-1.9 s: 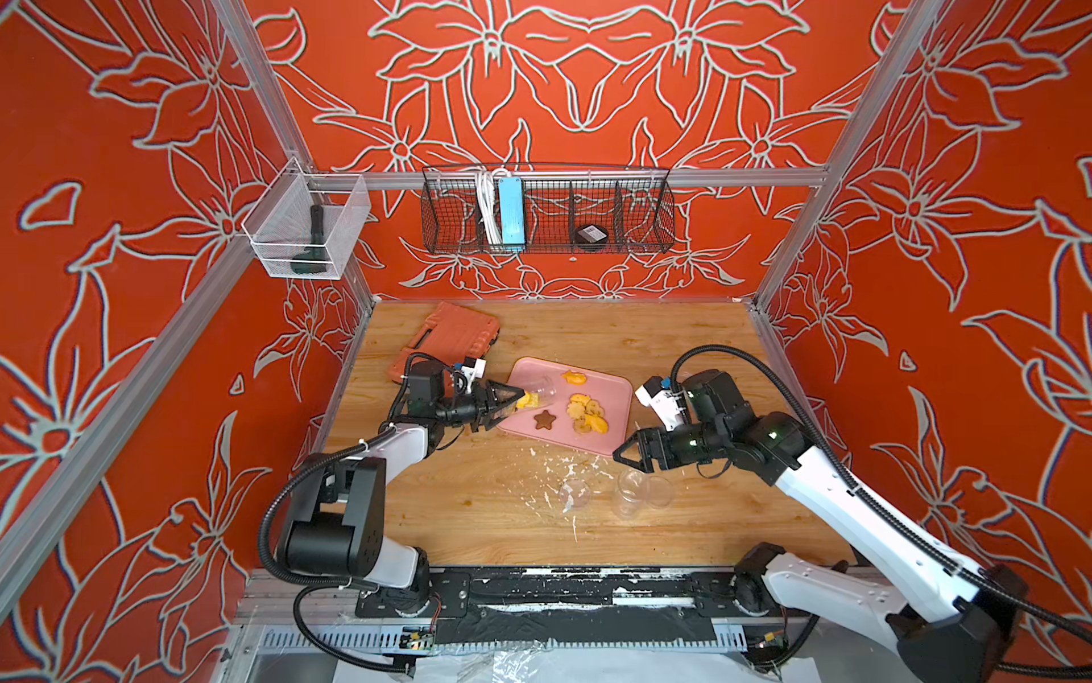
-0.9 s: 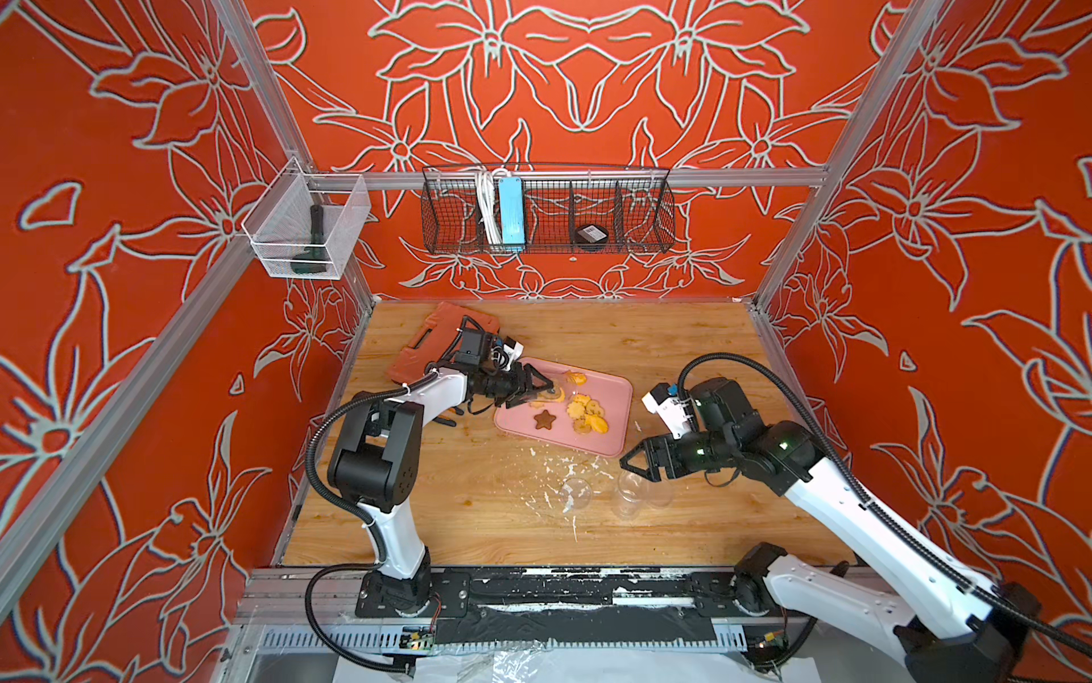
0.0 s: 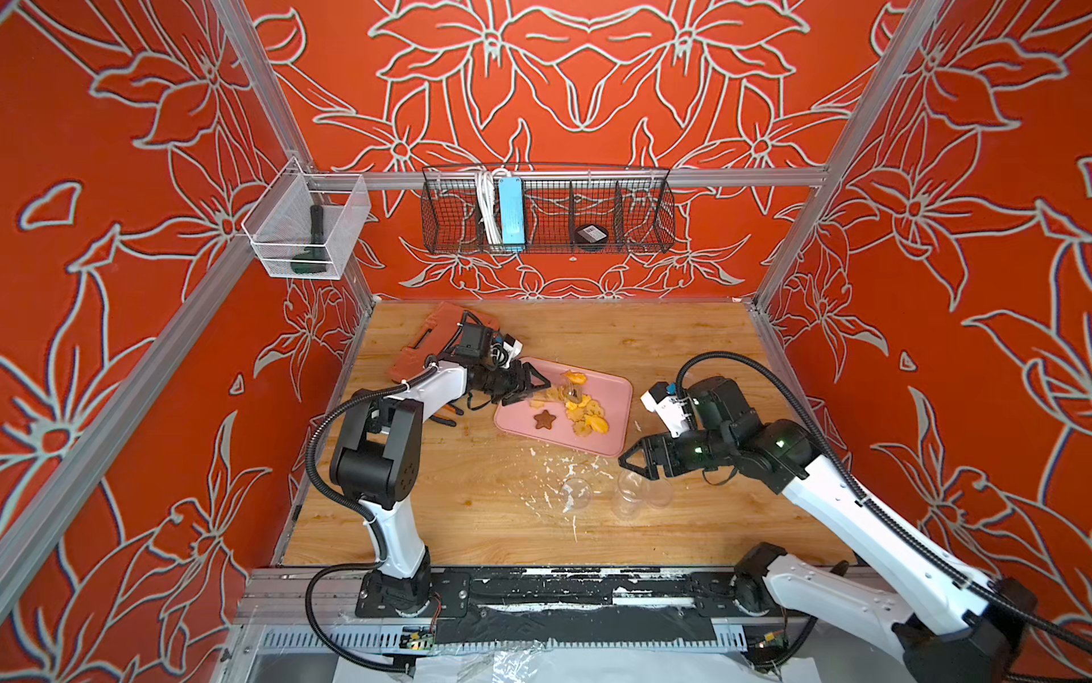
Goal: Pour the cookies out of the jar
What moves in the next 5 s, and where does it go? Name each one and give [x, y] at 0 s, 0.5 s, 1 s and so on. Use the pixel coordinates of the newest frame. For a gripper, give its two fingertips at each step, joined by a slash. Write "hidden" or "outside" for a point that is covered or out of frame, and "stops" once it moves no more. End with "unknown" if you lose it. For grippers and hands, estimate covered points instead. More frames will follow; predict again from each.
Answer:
clear plastic jar: [546, 382] [541, 379] [539, 377] [538, 377] [539, 385] [541, 398] [547, 407] stops
brown heart-shaped cookie: [573, 393] [580, 394] [592, 393] [599, 393] [599, 393] [599, 393] [599, 393] hidden hidden hidden hidden
robot's left gripper: [533, 394]/[548, 385] [529, 393]/[545, 384] [526, 389]/[542, 379] [524, 389]/[537, 379] [520, 396]/[530, 389] [525, 405]/[529, 400] [532, 413]/[534, 411] stops
robot's right gripper: [620, 462]/[646, 456] [618, 461]/[645, 455] [619, 460]/[645, 454] [618, 457]/[647, 451] [617, 419]/[646, 414] [608, 410]/[631, 411] [590, 402]/[602, 408] [557, 412]/[567, 417] stops

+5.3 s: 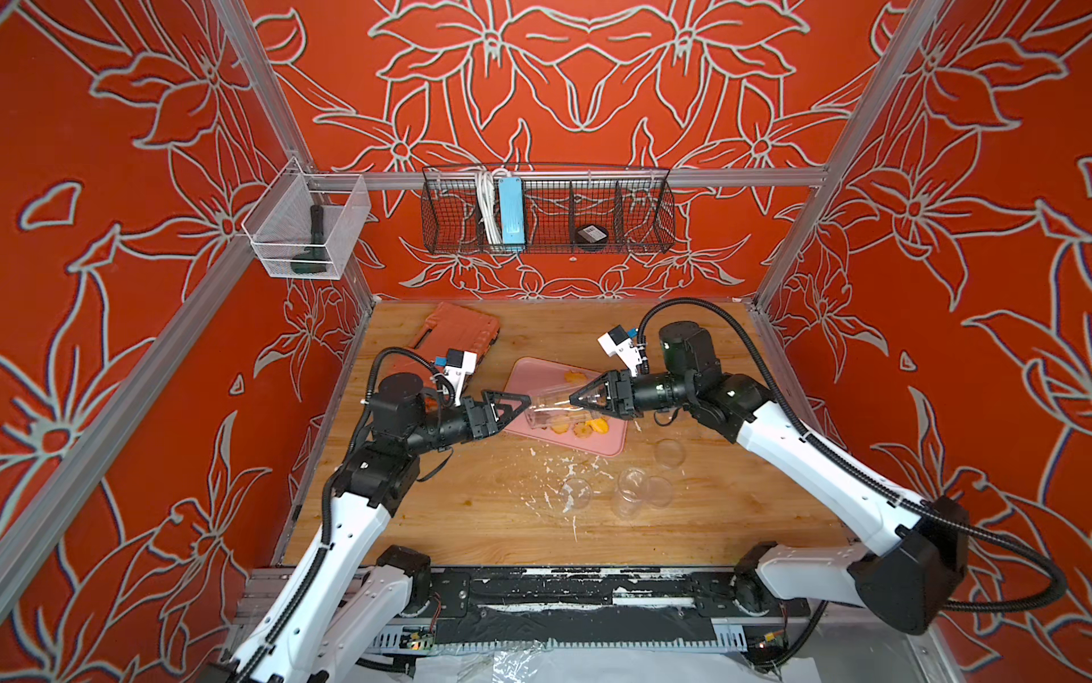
clear plastic jar: [553, 410] [543, 454] stops
robot's left gripper: [513, 409]/[529, 402] [457, 409]/[491, 400] [448, 414]/[486, 406] [446, 414]/[486, 407] [445, 410]/[485, 401] [423, 401]/[466, 383] [408, 399]/[453, 387] [408, 416]/[450, 406] [425, 404]/[467, 402] stops
robot's right gripper: [570, 401]/[580, 406] [549, 449]/[569, 443] [534, 459]/[558, 442] [533, 466]/[560, 445] [557, 414]/[592, 396] [724, 371]/[771, 389] [722, 398]/[769, 410] [711, 395]/[754, 405] [706, 396]/[750, 404] [693, 401]/[735, 403] [692, 400]/[734, 402]

